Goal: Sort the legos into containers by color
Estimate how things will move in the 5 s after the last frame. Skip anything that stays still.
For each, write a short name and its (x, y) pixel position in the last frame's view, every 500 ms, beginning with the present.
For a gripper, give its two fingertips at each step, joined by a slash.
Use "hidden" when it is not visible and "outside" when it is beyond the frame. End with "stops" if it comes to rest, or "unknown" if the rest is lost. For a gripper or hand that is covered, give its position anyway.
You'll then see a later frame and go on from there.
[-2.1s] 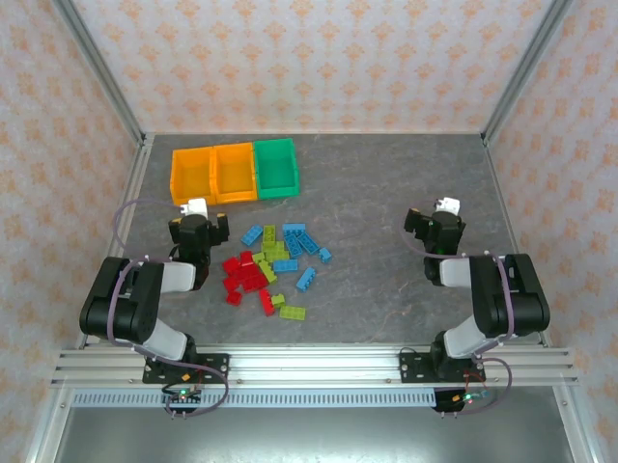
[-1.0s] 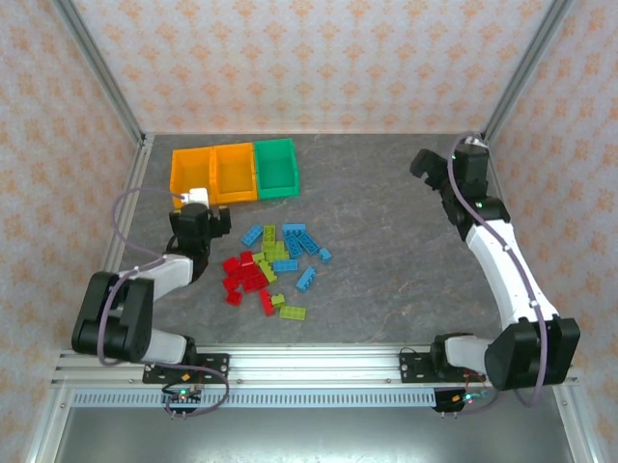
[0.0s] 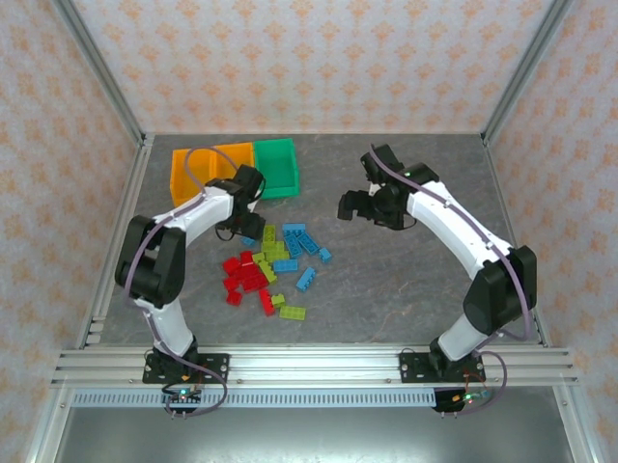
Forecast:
blue lego brick: (252, 235) (251, 236) (237, 214) (199, 170) (194, 173) (191, 180) stops
robot's left gripper: (231, 227)/(253, 233) (246, 233)/(259, 238) (240, 219)/(249, 221) (175, 157)/(184, 153) (178, 157)/(193, 151) (180, 158)/(203, 153) (171, 234)/(200, 231) (180, 238)/(212, 237) (179, 237)/(212, 234) stops
robot's right gripper: (346, 216)/(381, 222) (353, 216)/(389, 223) (345, 212)/(380, 219) (331, 201)/(366, 205) (330, 199)/(366, 202) (278, 228)/(305, 228) (261, 230)/(282, 232) (271, 237)/(280, 238) (244, 193)/(254, 194) (225, 170)/(233, 170) (224, 148)/(246, 151)

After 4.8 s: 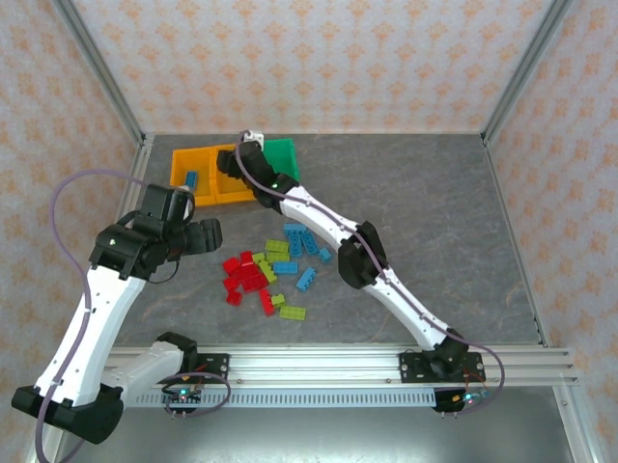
red lego brick: (231, 265) (231, 265) (231, 265) (228, 271) (228, 231) (257, 192) (278, 167) (277, 161) stops
robot's left gripper: (179, 236)/(213, 232) (187, 244)/(213, 235) (212, 266)/(234, 252) (219, 276)/(236, 264) (221, 257)/(232, 249) (260, 164)/(272, 157) (267, 159)/(283, 150) (219, 158)/(242, 153) (197, 207)/(222, 205) (203, 214)/(228, 211) (232, 248)/(254, 243)
robot's right gripper: (223, 154)/(242, 156) (232, 150)/(262, 150) (290, 210)/(324, 207) (297, 218)/(332, 211) (290, 229)/(322, 217) (296, 223)/(328, 207) (313, 230)/(345, 214) (296, 244)/(321, 226) (278, 235)/(299, 219) (286, 236)/(306, 219) (303, 211)/(335, 200)

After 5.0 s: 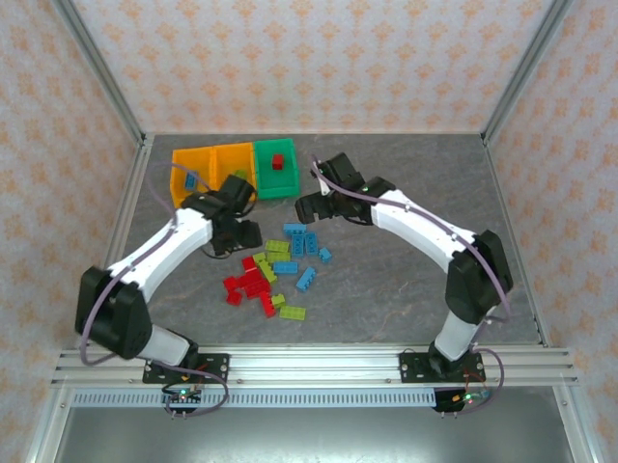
small green lego brick: (259, 258) (261, 258) (262, 256) hidden (241, 164) hidden (235, 167) hidden hidden hidden hidden
blue lego brick: (295, 229) (295, 229) (295, 229) (295, 229) (295, 229) (295, 229) (295, 229) (286, 220) (273, 206) (259, 192) (228, 175)
robot's left gripper: (231, 248)/(253, 243) (250, 258)/(267, 255) (257, 254)/(269, 253) (252, 212)/(262, 210) (230, 155)/(240, 149) (225, 158)/(243, 149) (286, 224)/(318, 223) (279, 220)/(309, 219) (276, 232)/(298, 231) (280, 219)/(287, 218) (192, 159)/(198, 155)
robot's right gripper: (303, 211)/(334, 200) (309, 219)/(340, 209) (312, 221)/(342, 210) (312, 221)/(344, 210) (319, 218)/(352, 210) (328, 219)/(362, 213) (348, 221)/(384, 220) (356, 224)/(394, 224) (356, 224)/(394, 225) (346, 229)/(382, 226) (317, 230)/(349, 222)

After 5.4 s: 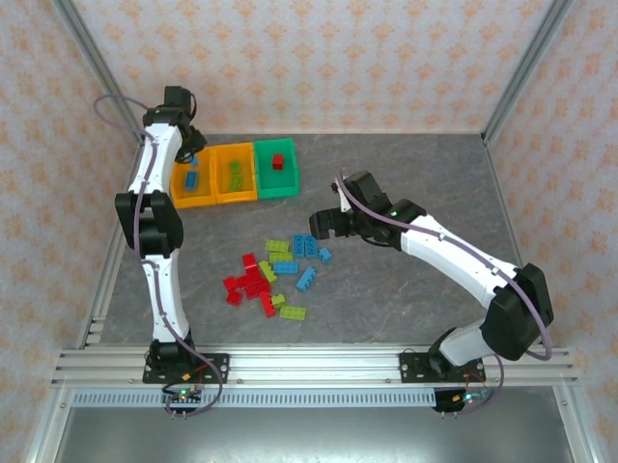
blue lego brick: (193, 160) hidden hidden (192, 173) stops
red lego brick: (249, 260) (249, 260) (249, 260) (249, 260) hidden hidden (276, 176) stops
robot's left gripper: (183, 155)/(192, 150) (179, 153)/(191, 146) (163, 202)/(184, 199) (165, 225)/(187, 224) (174, 231)/(196, 231) (186, 226)/(209, 222) (199, 262)/(224, 249) (249, 258)/(275, 254) (287, 247)/(302, 247) (290, 248)/(304, 249) (300, 242)/(307, 242)
robot's right gripper: (316, 224)/(349, 217) (307, 224)/(340, 217) (242, 250)/(266, 237) (243, 263)/(262, 254) (248, 252)/(256, 249) (280, 151)/(290, 151) (261, 152)/(282, 151) (323, 183)/(352, 186) (360, 201)/(389, 210) (360, 204)/(389, 212) (355, 206)/(384, 212)

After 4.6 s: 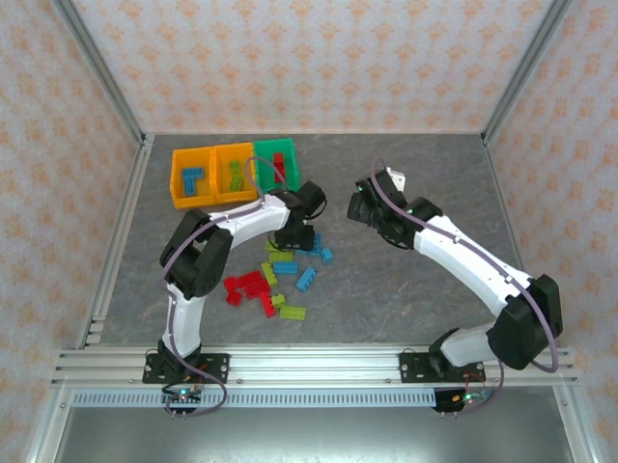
blue lego brick: (302, 244) (305, 240) (260, 208) (216, 175) (198, 163) stops
green lego brick: (277, 246) (277, 246) (277, 246) (277, 246) (277, 246) (277, 246) (281, 244) (302, 237) (288, 208) (249, 174) hidden
blue lego brick: (315, 244) (321, 240) (321, 240) (321, 240) (321, 240) (321, 240) (321, 240) (321, 240) (325, 239) stops
robot's left gripper: (291, 247)/(305, 248) (300, 241)/(306, 242) (247, 168)/(254, 165) (196, 157)/(205, 151) (184, 150)/(199, 140) (166, 184)/(196, 180) (163, 193)/(196, 190) (168, 195)/(201, 192) (173, 198)/(205, 193) (182, 212)/(211, 201) (183, 213)/(212, 202)
robot's right gripper: (359, 205)/(389, 213) (353, 208)/(382, 213) (326, 228)/(352, 227) (323, 219)/(351, 218) (310, 222)/(337, 215) (262, 247)/(286, 230) (269, 250)/(286, 237) (291, 234)/(301, 229) (289, 208)/(300, 206) (239, 144)/(249, 145) (228, 149)/(248, 150)

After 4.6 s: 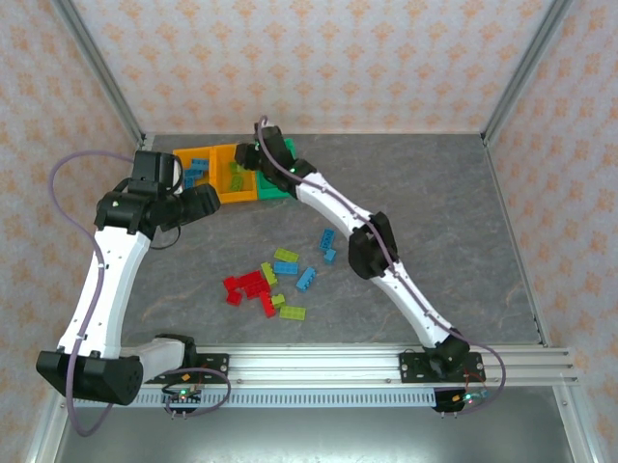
green lego brick: (240, 167) hidden hidden hidden hidden (229, 182) hidden (229, 182) stops
blue lego brick: (326, 239) (326, 239) (326, 239) (326, 240) (326, 240) (326, 241) (299, 211) (234, 174) (200, 178) (199, 190) (199, 190)
robot's left gripper: (182, 213)/(212, 201) (183, 213)/(213, 202) (230, 219)/(259, 215) (322, 237)/(347, 243) (319, 232)/(332, 235) (318, 238)/(334, 242) (314, 230)/(320, 231) (209, 159)/(215, 156) (181, 162)/(194, 154) (193, 153)/(212, 145) (173, 209)/(197, 207)
robot's right gripper: (238, 151)/(247, 152) (231, 149)/(251, 150) (321, 158)/(351, 167) (382, 221)/(418, 235) (396, 228)/(432, 242) (387, 231)/(424, 241) (353, 240)/(387, 239) (337, 236)/(369, 232) (335, 236)/(368, 231) (309, 244)/(339, 231) (263, 271)/(277, 257)

